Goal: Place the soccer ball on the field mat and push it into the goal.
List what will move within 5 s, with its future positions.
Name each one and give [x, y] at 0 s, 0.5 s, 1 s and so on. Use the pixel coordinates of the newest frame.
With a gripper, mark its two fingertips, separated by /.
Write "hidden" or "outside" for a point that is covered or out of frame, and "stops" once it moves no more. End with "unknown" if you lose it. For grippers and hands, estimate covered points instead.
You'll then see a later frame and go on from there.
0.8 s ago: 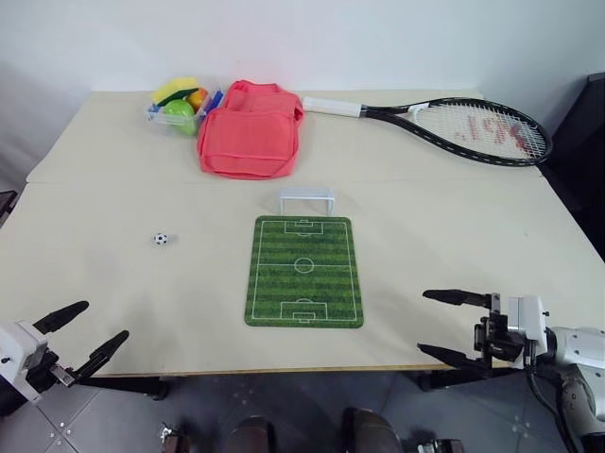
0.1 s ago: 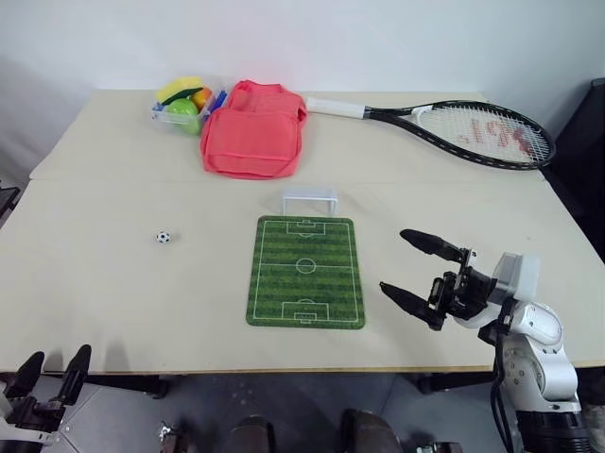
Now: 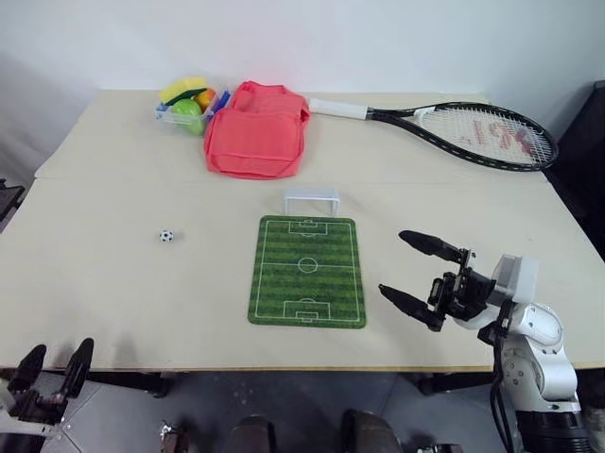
small soccer ball: [166, 236] [161, 238] [159, 239] [202, 250] [279, 288] [305, 306] [307, 307] [307, 308] [307, 308] [307, 305] [306, 247]
left gripper: [44, 344]/[92, 338] [105, 268]/[146, 270] [150, 226]/[178, 231] [207, 241]/[216, 251] [289, 280]/[291, 297] [315, 297]/[316, 317] [317, 288]/[318, 318] [286, 291]/[288, 324] [270, 325]/[271, 339] [313, 315]/[314, 323] [313, 240]/[315, 247]
right gripper: [398, 234]/[379, 286] [394, 240]/[375, 290] [393, 244]/[372, 293] [404, 258]/[386, 309] [425, 295]/[417, 349] [430, 309]/[423, 363] [423, 305]/[415, 359] [421, 295]/[411, 350] [426, 289]/[417, 344] [430, 302]/[420, 357] [438, 272]/[413, 316]

